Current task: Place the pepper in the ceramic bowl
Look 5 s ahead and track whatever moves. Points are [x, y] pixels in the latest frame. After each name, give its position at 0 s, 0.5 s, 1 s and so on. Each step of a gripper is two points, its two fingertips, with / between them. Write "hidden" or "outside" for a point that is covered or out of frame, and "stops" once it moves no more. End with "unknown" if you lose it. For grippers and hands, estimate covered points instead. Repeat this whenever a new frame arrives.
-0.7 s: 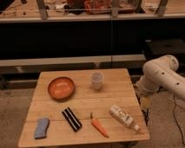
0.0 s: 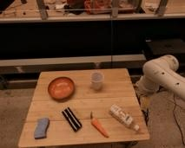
robot's right gripper: [143, 107]/[137, 86] [143, 107]/[137, 86] [142, 107]/[136, 86] [139, 107]/[133, 86] [135, 107]/[130, 86] [132, 107]/[127, 86] [129, 107]/[124, 87] [126, 108]/[121, 87] [123, 109]/[118, 88] [119, 110]/[113, 89] [116, 111]/[110, 91]

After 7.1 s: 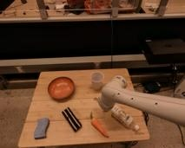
orange pepper: [99, 127] [99, 127] [99, 127] [99, 127] [99, 127] [99, 126] [98, 125] [97, 125] [94, 127] stops
robot's right gripper: [105, 118]/[95, 99] [103, 120]/[93, 101] [103, 120]/[93, 102] [104, 123]/[95, 104] [106, 128]/[98, 108] [105, 131]/[100, 110] [104, 133]/[99, 112] [101, 131]/[97, 117] [99, 125]/[98, 123] [99, 124]/[99, 122] [100, 123]/[100, 121]

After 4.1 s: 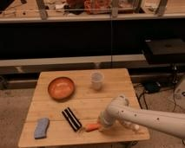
orange pepper: [93, 127] [93, 127] [94, 125] [94, 123] [93, 121] [89, 115] [86, 109] [82, 103] [80, 99] [78, 95] [76, 93]
robot's right gripper: [99, 125]/[98, 123] [100, 124]/[99, 123] [100, 123]/[100, 121] [100, 121]/[100, 119] [99, 118]/[99, 116] [97, 113]/[97, 111] [93, 105]/[92, 104] [89, 101]/[89, 99] [87, 97]/[87, 96] [86, 93]/[85, 92] [84, 90]/[84, 89]

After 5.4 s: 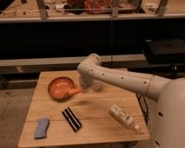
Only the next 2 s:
orange pepper: [74, 92] [73, 90] [72, 88] [70, 86] [69, 86]
robot's right gripper: [82, 88]/[82, 87] [81, 87]/[81, 86] [80, 85]/[79, 84] [78, 83]/[78, 82] [76, 83]/[76, 82]

